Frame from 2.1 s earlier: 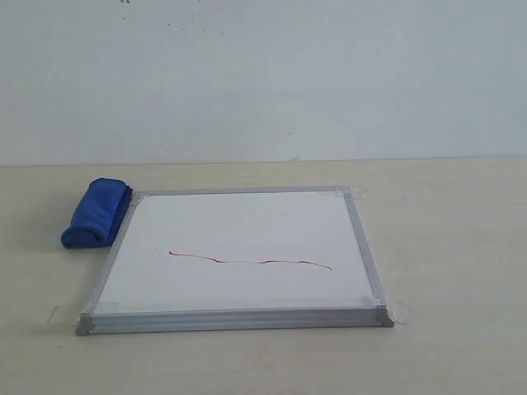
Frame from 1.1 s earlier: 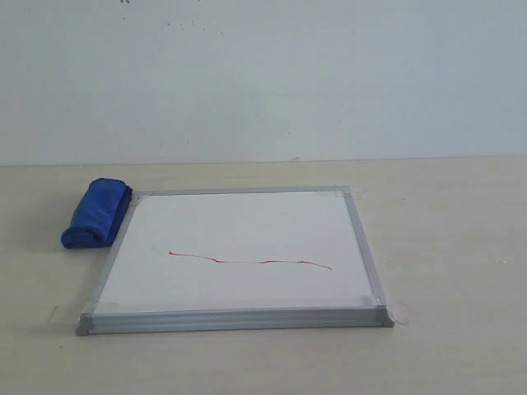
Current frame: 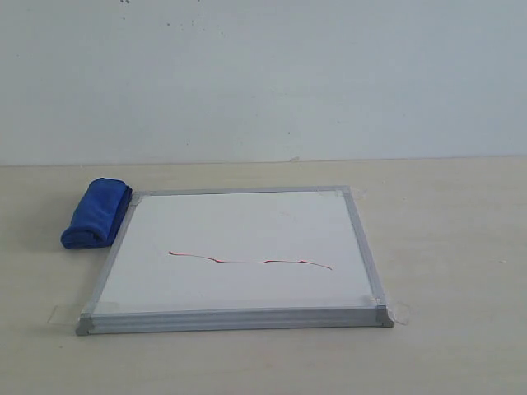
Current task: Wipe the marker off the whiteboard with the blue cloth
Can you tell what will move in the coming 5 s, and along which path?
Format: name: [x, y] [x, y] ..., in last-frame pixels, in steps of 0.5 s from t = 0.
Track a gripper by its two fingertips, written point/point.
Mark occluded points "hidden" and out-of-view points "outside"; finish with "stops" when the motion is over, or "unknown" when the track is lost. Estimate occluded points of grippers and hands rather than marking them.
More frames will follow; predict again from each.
blue cloth: [97, 214] [97, 214] [97, 214] [97, 214] [97, 214] [97, 214] [97, 214] [85, 194] [88, 176] [139, 209] [189, 243]
robot's left gripper: outside outside outside [69, 121]/[107, 124] [65, 173]/[111, 178] [75, 201]/[119, 206] [83, 209]/[119, 213] [89, 200]/[103, 202] [74, 183]/[89, 185] [153, 234]/[167, 237] [198, 245]/[210, 251]

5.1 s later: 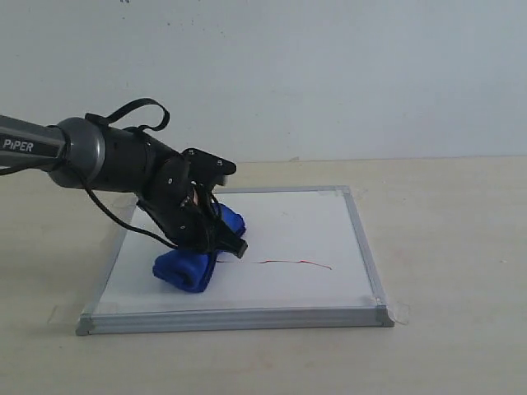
blue cloth: [199, 249] [147, 241] [166, 233] [183, 233] [179, 239] [181, 250] [216, 261] [191, 263] [215, 266] [241, 267] [222, 260]
robot's left gripper: [206, 247]/[218, 253] [132, 230]/[144, 234] [198, 234]/[210, 238] [191, 237]/[202, 242] [146, 231]/[158, 234] [204, 250]/[216, 256] [186, 251]/[198, 256] [172, 255]/[185, 260] [266, 274]/[277, 282] [188, 255]/[200, 260] [271, 260]/[285, 264]

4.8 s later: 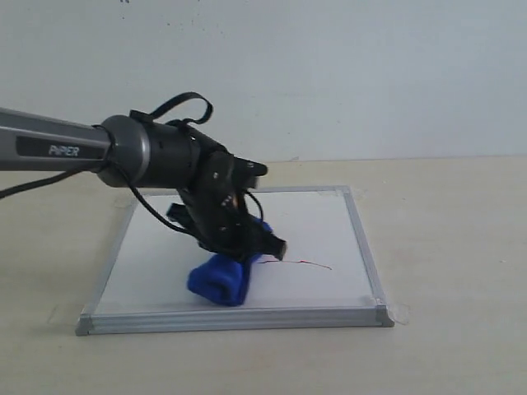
blue cloth: [230, 263] [210, 255] [240, 256] [263, 254] [269, 253] [231, 244] [262, 249] [279, 254] [259, 247] [282, 252] [299, 256]
robot's left gripper: [239, 257]/[251, 262] [213, 246]/[227, 249] [275, 253]/[289, 255] [237, 242]/[250, 243] [299, 254]/[313, 257] [293, 249]/[306, 252] [245, 239]/[257, 240] [298, 252]/[312, 255] [259, 244]/[272, 246] [234, 238]/[246, 239] [300, 251]/[313, 254]

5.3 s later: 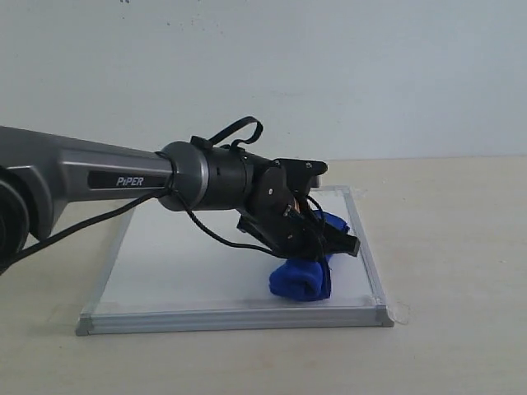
blue cloth: [309, 258] [315, 255] [293, 248] [259, 238] [284, 246] [272, 245] [295, 234] [396, 229] [407, 235] [407, 251] [406, 251]
robot's left gripper: [311, 257]/[324, 260] [282, 237]/[295, 237] [348, 259]/[362, 262] [256, 236]/[268, 235] [372, 269]/[386, 270] [245, 238]/[257, 238] [341, 250]/[354, 250] [398, 214]/[411, 207] [410, 219]/[422, 211] [405, 240]/[416, 232] [402, 239]/[414, 231]

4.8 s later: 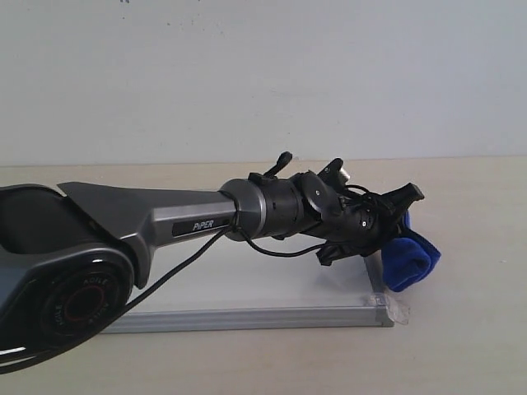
robot's left gripper: [404, 239]/[415, 231] [401, 240]/[412, 233] [397, 243]/[416, 231] [399, 249]/[418, 237] [399, 251]/[419, 238] [392, 253]/[430, 230] [403, 229]/[425, 221] [375, 237]/[379, 237] [344, 302]/[347, 303] outside outside

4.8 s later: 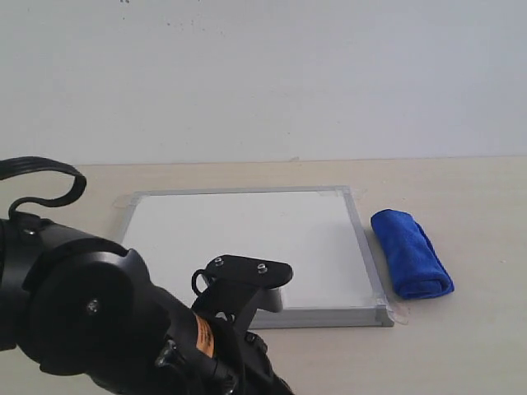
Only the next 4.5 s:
robot's left gripper: outside [247, 382]/[251, 385] outside outside outside outside outside stops

